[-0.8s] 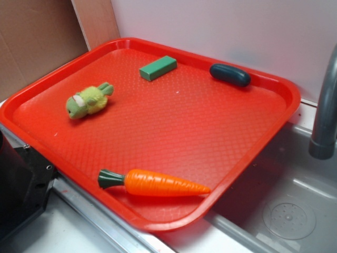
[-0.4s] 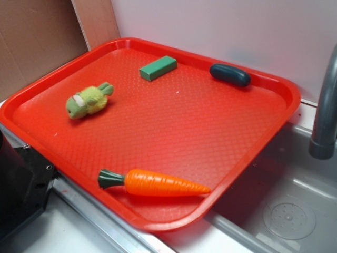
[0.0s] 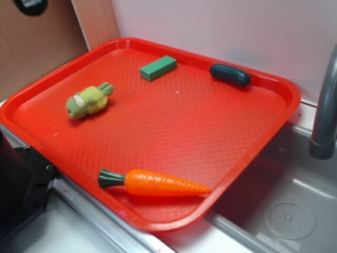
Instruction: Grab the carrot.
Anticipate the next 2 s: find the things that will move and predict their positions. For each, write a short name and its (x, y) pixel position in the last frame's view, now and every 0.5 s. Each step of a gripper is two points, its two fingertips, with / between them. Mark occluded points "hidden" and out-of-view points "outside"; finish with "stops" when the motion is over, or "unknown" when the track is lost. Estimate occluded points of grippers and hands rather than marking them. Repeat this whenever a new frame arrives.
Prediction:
orange toy carrot: (154, 183) (154, 183) (154, 183) (154, 183) (160, 177)
robot's right gripper: outside/(44, 10) (94, 41)/(89, 63) (133, 97)/(128, 131) (151, 152)/(145, 193) (161, 171)/(159, 207)

